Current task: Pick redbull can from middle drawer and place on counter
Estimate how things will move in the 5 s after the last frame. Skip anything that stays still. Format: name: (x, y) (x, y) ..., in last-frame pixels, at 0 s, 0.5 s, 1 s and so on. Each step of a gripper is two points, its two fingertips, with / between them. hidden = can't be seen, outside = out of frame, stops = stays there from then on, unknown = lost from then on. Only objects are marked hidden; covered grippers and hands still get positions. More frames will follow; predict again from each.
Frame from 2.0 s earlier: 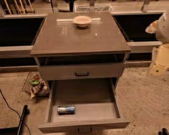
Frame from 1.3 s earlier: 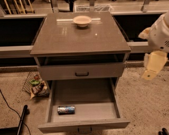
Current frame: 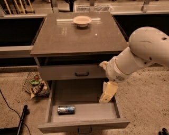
robot gripper with yellow fingers: (100, 65)/(102, 103) (92, 74)/(95, 111) (86, 85)/(88, 118) (82, 90)/(83, 121) (80, 90)/(80, 119) (77, 91)/(76, 117) (74, 91)/(72, 116) (72, 92)/(70, 116) (70, 93)/(68, 117) (68, 96)/(66, 116) (65, 103)/(65, 114)

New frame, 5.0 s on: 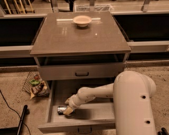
silver and blue Red Bull can: (66, 110) (67, 108) (74, 105) (80, 103) (80, 100) (80, 89) (78, 79) (78, 77) (78, 69) (78, 54) (77, 49)
robot gripper with yellow fingers: (65, 103)/(65, 114) (65, 104)/(65, 111) (71, 101)/(72, 109) (76, 98)/(78, 106) (77, 96)/(78, 105) (76, 85)/(79, 94) (74, 75)/(77, 84) (74, 72)/(78, 82) (73, 64)/(78, 74) (72, 48)/(76, 59) (72, 42)/(75, 54)

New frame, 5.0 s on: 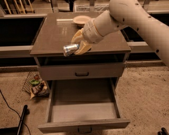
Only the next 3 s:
silver and blue Red Bull can: (77, 49) (78, 45) (79, 39) (81, 36) (81, 34) (83, 34) (84, 33)
robot gripper with yellow fingers: (72, 42)/(75, 54) (73, 39)/(76, 49) (75, 34)/(77, 43) (77, 31)/(79, 39) (78, 29)/(79, 37) (81, 29)/(80, 37) (82, 27)/(81, 36)

